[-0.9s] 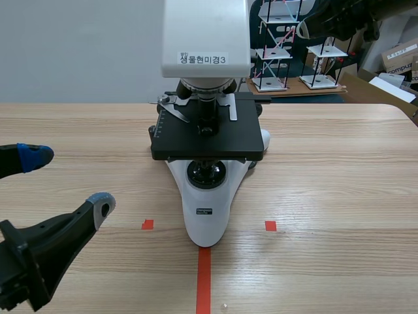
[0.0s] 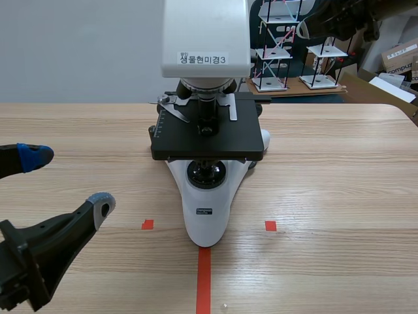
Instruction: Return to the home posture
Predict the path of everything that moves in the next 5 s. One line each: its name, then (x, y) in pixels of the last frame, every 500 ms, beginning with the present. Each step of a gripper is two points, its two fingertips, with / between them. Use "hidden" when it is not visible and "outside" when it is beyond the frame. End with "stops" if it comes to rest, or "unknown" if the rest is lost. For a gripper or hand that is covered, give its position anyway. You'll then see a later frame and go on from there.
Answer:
robot's left gripper: (52, 159)/(105, 197) (52, 159)/(105, 197) (52, 159)/(105, 196) (50, 154)/(104, 191) (50, 154)/(104, 191) (50, 154)/(104, 191) (50, 154)/(104, 192) (50, 154)/(104, 191) (50, 154)/(104, 191) (48, 148)/(103, 185) (48, 148)/(103, 185)
robot's right gripper: (306, 30)/(306, 30) (305, 28)/(305, 27) (340, 47)/(371, 27) (381, 119)/outside (366, 172)/outside (366, 172)/outside (364, 177)/outside stops

